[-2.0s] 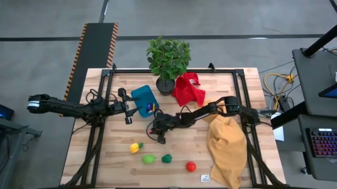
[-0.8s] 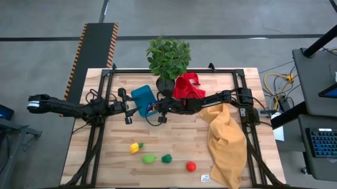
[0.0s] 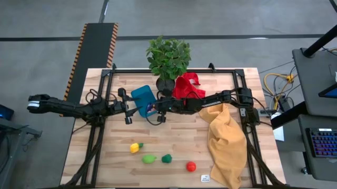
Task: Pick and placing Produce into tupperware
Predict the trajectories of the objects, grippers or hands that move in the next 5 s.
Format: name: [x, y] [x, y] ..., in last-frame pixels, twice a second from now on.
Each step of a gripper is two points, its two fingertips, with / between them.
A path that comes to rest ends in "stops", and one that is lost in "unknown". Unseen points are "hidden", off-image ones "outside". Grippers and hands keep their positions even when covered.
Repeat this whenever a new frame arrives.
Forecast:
robot's right gripper: [153, 106]/[154, 102] [160, 118]/[160, 113] [183, 135]/[182, 130] [187, 155]/[183, 141] [187, 166]/[184, 152] [189, 170]/[189, 157] [191, 171]/[192, 159] [190, 172]/[191, 160] [190, 172]/[190, 160] [190, 171]/[191, 160] [188, 166]/[188, 157]

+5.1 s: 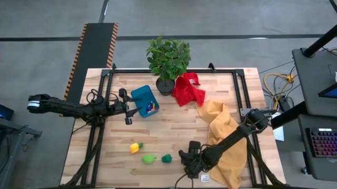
red toy tomato: hidden hidden hidden [159, 124] [154, 110] [153, 105] [152, 105] [148, 102] stops
purple toy eggplant: [150, 107] [150, 107] [150, 107] [150, 107] [150, 107] [150, 107] [149, 107] [144, 108] stops
robot's left gripper: [142, 100]/[143, 106] [142, 100]/[143, 106] [142, 100]/[143, 106] [138, 97]/[140, 104] [133, 97]/[135, 103] stops
robot's right gripper: [187, 165]/[188, 156] [181, 153]/[182, 144] [167, 140]/[169, 132] [154, 131]/[155, 122] [151, 114]/[152, 106] [150, 107]/[152, 100] [149, 108]/[151, 100] [147, 107]/[149, 97] [148, 112]/[149, 102] [161, 142]/[159, 131] [164, 154]/[161, 139]

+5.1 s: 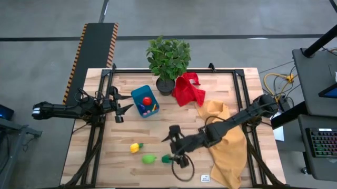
dark green toy pepper: [167, 159] [167, 159] [167, 159] [167, 159] [166, 158] [166, 157] [158, 137] [151, 112] [150, 104] stops
robot's right gripper: [166, 157]/[162, 142] [167, 164]/[163, 149] [167, 165]/[165, 151] [168, 164]/[166, 151] [168, 162]/[166, 152] [167, 160]/[166, 153] [159, 142]/[159, 135] [150, 116]/[152, 108] [149, 107]/[152, 100] [148, 107]/[151, 99] [146, 115]/[148, 106]

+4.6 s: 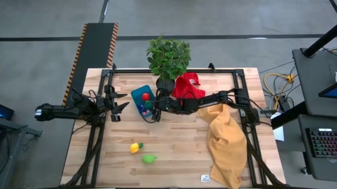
robot's right gripper: [148, 107]/[151, 99] [146, 122]/[147, 113] [150, 152]/[147, 137] [150, 163]/[146, 148] [148, 164]/[145, 149] [151, 163]/[149, 149] [146, 168]/[142, 154] [148, 168]/[145, 154] [151, 167]/[148, 153] [152, 166]/[149, 153] [151, 164]/[149, 154]

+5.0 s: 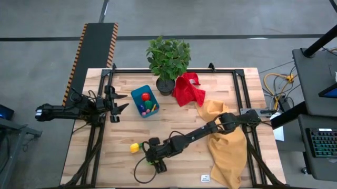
light green toy gourd: [153, 161] [153, 160] [150, 155] hidden hidden hidden hidden hidden [151, 108] stops
robot's right gripper: [151, 164]/[149, 154] [151, 163]/[149, 155] [149, 158]/[147, 151] [143, 135]/[142, 128] [143, 108]/[144, 101] [148, 107]/[148, 101] [147, 109]/[149, 98] [143, 126]/[142, 116] [152, 136]/[150, 126] [179, 138]/[177, 127] [183, 113]/[185, 104]

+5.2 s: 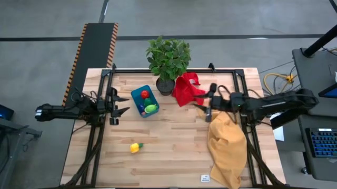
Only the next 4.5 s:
robot's left gripper: [130, 101]/[130, 108] [130, 100]/[130, 107] [130, 100]/[130, 107] [130, 99]/[131, 106] [129, 94]/[131, 102] [123, 87]/[125, 103] [134, 85]/[136, 100] [137, 93]/[140, 106] [134, 114]/[138, 125] [131, 131]/[137, 141]
robot's right gripper: [191, 103]/[192, 97] [206, 107]/[206, 107] [212, 111]/[212, 111] [214, 111]/[214, 111] stops

